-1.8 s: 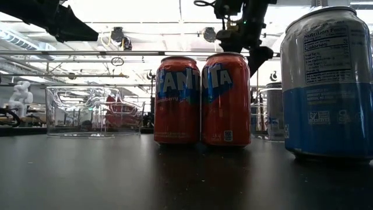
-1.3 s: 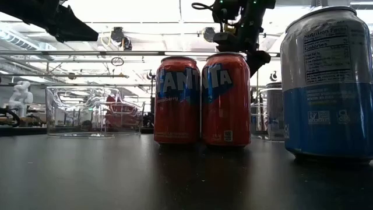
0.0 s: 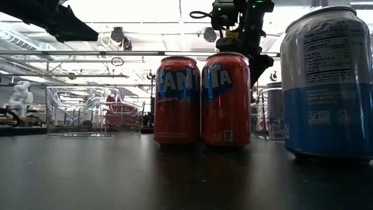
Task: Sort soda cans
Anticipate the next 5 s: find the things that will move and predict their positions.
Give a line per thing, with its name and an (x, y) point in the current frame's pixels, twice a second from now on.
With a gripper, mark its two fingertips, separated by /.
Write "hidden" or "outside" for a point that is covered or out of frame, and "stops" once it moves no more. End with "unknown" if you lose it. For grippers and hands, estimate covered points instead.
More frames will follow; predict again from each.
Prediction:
silver and blue can: hidden hidden (240, 87) (258, 70) (259, 83) (253, 99) (252, 105) stops
robot's right gripper: (232, 84)/(249, 90) (233, 84)/(245, 88) (235, 67)/(247, 73) (252, 44)/(265, 51) (254, 63)/(268, 66) (247, 80)/(260, 81) (246, 90)/(259, 91) (246, 90)/(260, 91) (246, 90)/(260, 91) (243, 78)/(262, 82) (195, 28)/(209, 44)

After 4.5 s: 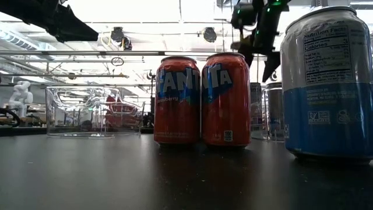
silver and blue can: hidden hidden hidden hidden hidden hidden hidden hidden hidden (262, 68) (287, 97)
robot's right gripper: (243, 78)/(262, 82) (195, 28)/(209, 44) (174, 50)/(188, 63) (171, 74)/(185, 83) (175, 61)/(188, 70) (179, 80)/(192, 86) (174, 93)/(188, 97) (179, 90)/(188, 94) (207, 48)/(218, 55) (266, 44)/(282, 47) (282, 77)/(298, 80)

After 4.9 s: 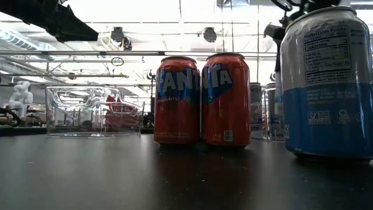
silver and blue can: (286, 95) (289, 103) (288, 107) (287, 108) (286, 108) hidden hidden hidden hidden hidden hidden
robot's right gripper: (278, 73)/(295, 75) (283, 89)/(297, 89) (279, 93)/(294, 93) (278, 94)/(295, 95) (280, 91)/(296, 92) (276, 67)/(290, 68) (250, 20)/(264, 30) (188, 5)/(197, 21) (169, 57)/(182, 64) (162, 83)/(176, 89) (161, 88)/(175, 93)

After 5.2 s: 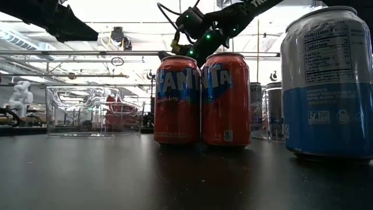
silver and blue can: hidden hidden hidden hidden hidden (250, 45) (253, 73) (256, 101) (257, 107) stops
robot's right gripper: (160, 87)/(174, 92) (160, 86)/(173, 91) (159, 94)/(173, 98) (158, 94)/(168, 97) (181, 56)/(192, 62) (242, 30)/(256, 34) (260, 57)/(277, 57) (245, 89)/(261, 90) (245, 91)/(264, 90) (241, 83)/(260, 82) (252, 43)/(271, 46)

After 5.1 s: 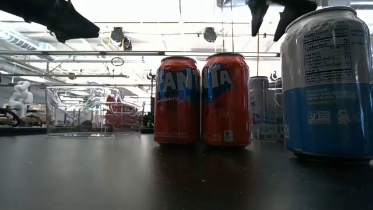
robot's left gripper: (100, 36)/(101, 30) (101, 36)/(101, 30) (101, 38)/(102, 33) (103, 41)/(105, 35) (109, 46)/(112, 39) (111, 42)/(113, 35) (110, 42)/(115, 31) (113, 38)/(118, 22) (144, 33)/(153, 19) (189, 45)/(199, 33) (206, 80)/(215, 71)
robot's right gripper: (254, 37)/(274, 42) (307, 10)/(342, 21) (332, 20)/outside (296, 20)/(331, 35) (292, 19)/(323, 36) (292, 19)/(323, 36) (291, 18)/(322, 35) (293, 19)/(322, 36) (291, 38)/(319, 53) (295, 52)/(322, 69) (311, 53)/(334, 69)

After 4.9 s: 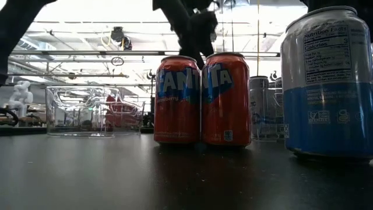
red Fanta can: hidden hidden hidden hidden hidden hidden (156, 55) (117, 69) (106, 101) (102, 110) (101, 110)
robot's left gripper: (206, 73)/(214, 63) (211, 93)/(220, 87) (210, 96)/(219, 91) (210, 101)/(219, 96) (206, 94)/(214, 91) (196, 71)/(205, 67) (154, 39)/(162, 34) (122, 62)/(131, 57) (107, 94)/(117, 92) (103, 100)/(114, 98) (102, 100)/(114, 98)
robot's right gripper: (304, 52)/(327, 69) (324, 48)/(346, 63) (322, 47)/(346, 63) (320, 46)/(344, 62) (316, 44)/(339, 61) (316, 45)/(339, 62) (304, 47)/(327, 62) (296, 49)/(321, 64) (282, 48)/(308, 64) (272, 50)/(299, 66) (260, 49)/(287, 66)

